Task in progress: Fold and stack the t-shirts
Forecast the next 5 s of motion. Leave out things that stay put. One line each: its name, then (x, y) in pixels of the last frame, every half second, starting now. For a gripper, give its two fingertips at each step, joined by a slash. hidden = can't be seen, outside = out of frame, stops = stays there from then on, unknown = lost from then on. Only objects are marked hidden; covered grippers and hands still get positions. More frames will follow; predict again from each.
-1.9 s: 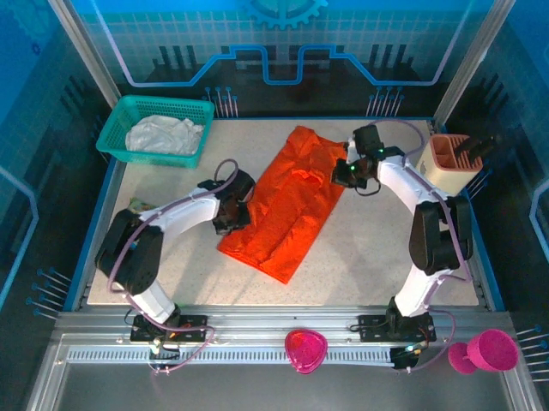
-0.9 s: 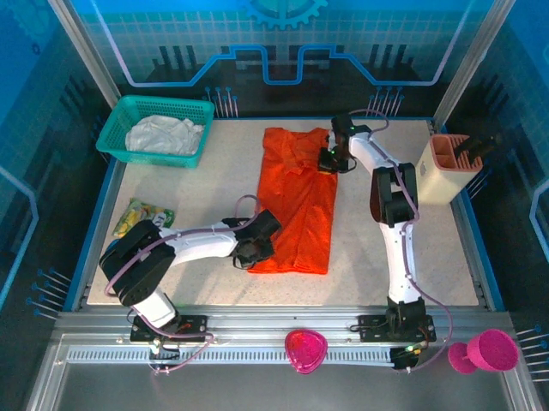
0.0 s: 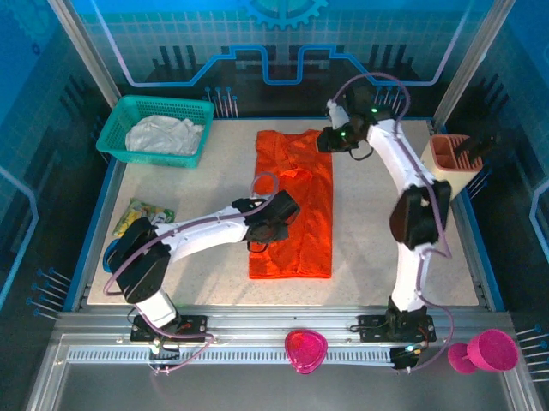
robot's left gripper: (268, 233)/(278, 231) (244, 171)/(273, 176) (230, 178)/(261, 202) (248, 233)/(255, 268) (262, 253)/(262, 286) (261, 256)/(260, 286) (262, 257)/(259, 285) (261, 267)/(259, 284) (262, 269)/(261, 275) (261, 262)/(261, 262) (256, 260)/(256, 260)
robot's right gripper: (318, 149)/(324, 149) (345, 161)/(368, 147) (342, 209)/(366, 178) (332, 274)/(337, 243) (329, 286)/(330, 259) (327, 285)/(329, 260) (327, 283)/(328, 265) (327, 283)/(328, 266) (326, 276)/(327, 267) (326, 266)/(327, 266) (326, 259)/(326, 258)

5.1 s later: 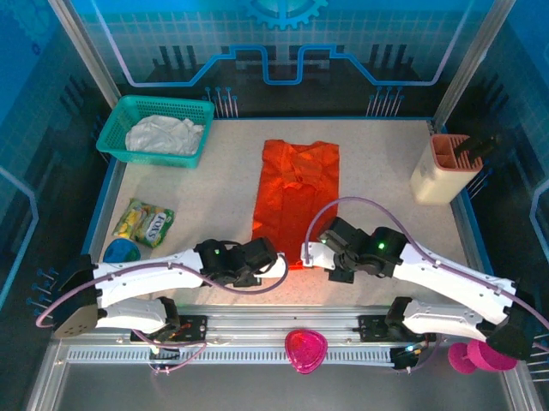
orange t-shirt: (296, 205) (296, 203) (297, 200) (297, 197) stops
robot's left gripper: (255, 262)/(255, 262) (261, 235)/(261, 236) (268, 209)/(268, 209) (267, 201)/(267, 202) (271, 192)/(272, 200) (269, 163)/(274, 182) (253, 165)/(261, 191) (260, 222)/(254, 248) (264, 225)/(257, 248) stops
robot's right gripper: (327, 263)/(327, 263) (334, 242)/(334, 242) (331, 213)/(331, 213) (332, 209)/(332, 209) (330, 211)/(331, 210) (333, 198)/(344, 187) (344, 198)/(357, 179) (331, 259)/(330, 237) (328, 261)/(328, 242) (326, 256)/(326, 238) (323, 252)/(323, 238)

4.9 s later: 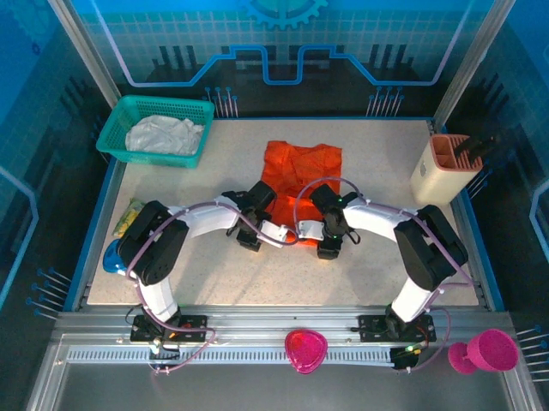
orange t-shirt: (298, 194) (295, 193) (300, 193) (300, 203) (299, 224) (299, 235) (298, 233) (296, 228) (297, 218) (298, 204) (298, 200)
robot's left gripper: (264, 227)/(256, 244) (262, 231)/(259, 238) (259, 227)/(259, 227) (258, 231)/(258, 232) (256, 252)/(256, 253) (259, 250)/(259, 251) (264, 215)/(264, 216) (269, 199)/(269, 199) (271, 191)/(271, 192) (268, 180)/(271, 190) (253, 151)/(264, 167)
robot's right gripper: (323, 254)/(324, 238) (319, 243)/(320, 236) (321, 241)/(321, 240) (323, 244)/(323, 244) (329, 265)/(329, 264) (334, 274)/(334, 273) (334, 234)/(334, 234) (333, 213)/(333, 213) (331, 206)/(331, 205) (334, 190)/(343, 182) (335, 176)/(347, 171)

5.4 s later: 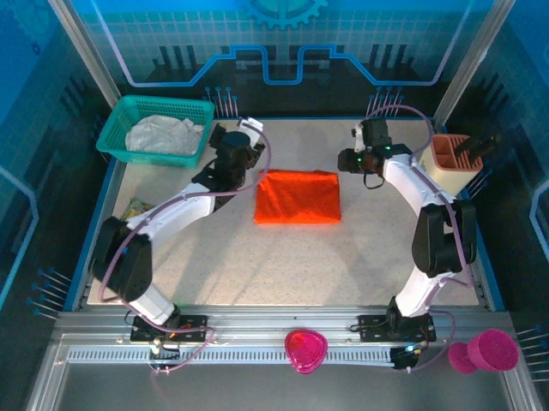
orange t-shirt: (298, 198) (298, 198) (298, 198) (297, 194) (295, 174) (292, 152) (292, 143) stops
robot's left gripper: (224, 128)/(251, 140) (231, 180)/(254, 180) (243, 199)/(265, 198) (264, 198)/(266, 198) (262, 179)/(263, 179) (262, 154)/(262, 154) (262, 145)/(263, 144) (250, 141)/(273, 138) (230, 81)/(260, 80) (176, 149)/(211, 150) (171, 205)/(202, 205)
robot's right gripper: (342, 164)/(355, 165) (340, 194)/(354, 198) (329, 208)/(344, 211) (330, 207)/(331, 207) (324, 184)/(324, 184) (322, 159)/(323, 159) (323, 151)/(324, 151) (318, 145)/(334, 150) (338, 122)/(364, 127) (361, 178)/(390, 180) (359, 199)/(388, 197)

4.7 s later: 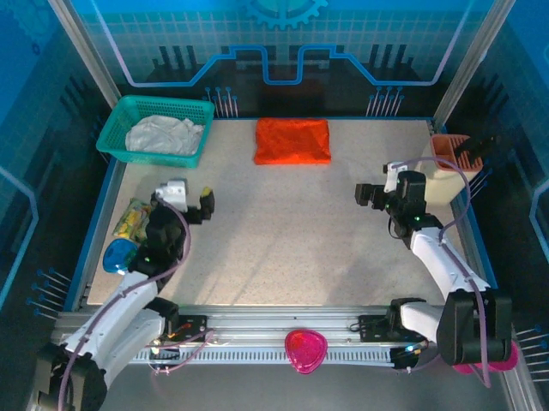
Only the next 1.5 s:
robot's left gripper: (170, 187)/(204, 188) (170, 204)/(200, 203) (177, 189)/(206, 188) (178, 190)/(207, 189)
robot's right gripper: (362, 186)/(391, 186) (359, 202)/(388, 198) (353, 188)/(381, 184) (353, 191)/(381, 186)

